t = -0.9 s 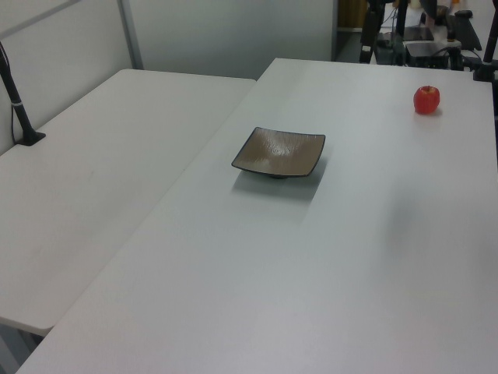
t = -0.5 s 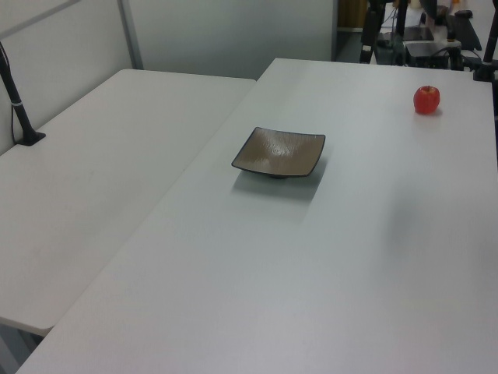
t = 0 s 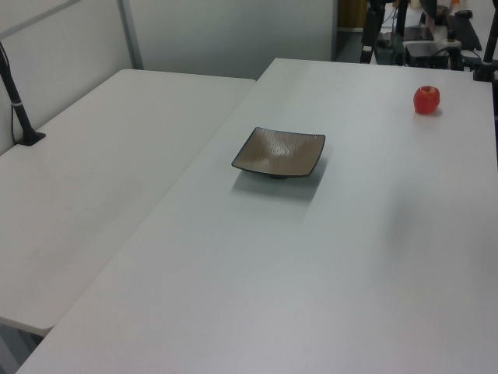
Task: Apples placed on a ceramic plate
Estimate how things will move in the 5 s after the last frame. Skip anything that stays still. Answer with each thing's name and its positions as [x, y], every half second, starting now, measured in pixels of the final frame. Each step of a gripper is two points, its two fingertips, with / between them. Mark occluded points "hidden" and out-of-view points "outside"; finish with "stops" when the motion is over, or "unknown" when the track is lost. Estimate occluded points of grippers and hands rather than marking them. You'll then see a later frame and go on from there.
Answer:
gripper: [370, 48]/[365, 61] [375, 52]/[386, 64] [384, 55]/[401, 66] [393, 46]/[406, 56] [401, 27]/[412, 39] [409, 34]/[419, 47] [412, 63]/[423, 76] [414, 82]/[427, 95] [415, 90]/[430, 104] [418, 95]/[434, 109] [421, 98]/[434, 109]

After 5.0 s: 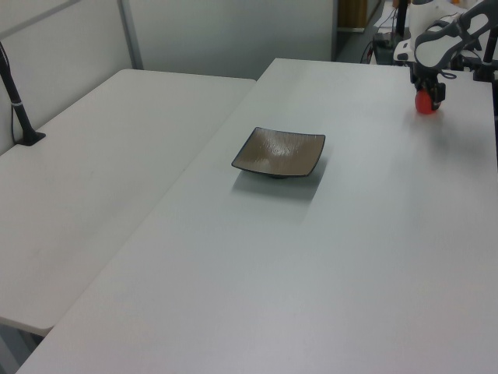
red apple: [428, 100] [428, 97] [429, 66] [427, 34] [404, 35] [361, 64] [319, 101] [292, 136] [284, 147] [276, 149] [275, 150]
gripper: [421, 98]/[434, 109] [421, 95]/[434, 106] [422, 64]/[434, 73] [420, 34]/[433, 40] [402, 33]/[408, 41] [364, 57]/[365, 67] [315, 99]/[314, 113] [287, 131]/[285, 146] [282, 143]/[279, 158] [282, 139]/[279, 159] [299, 99]/[295, 116]

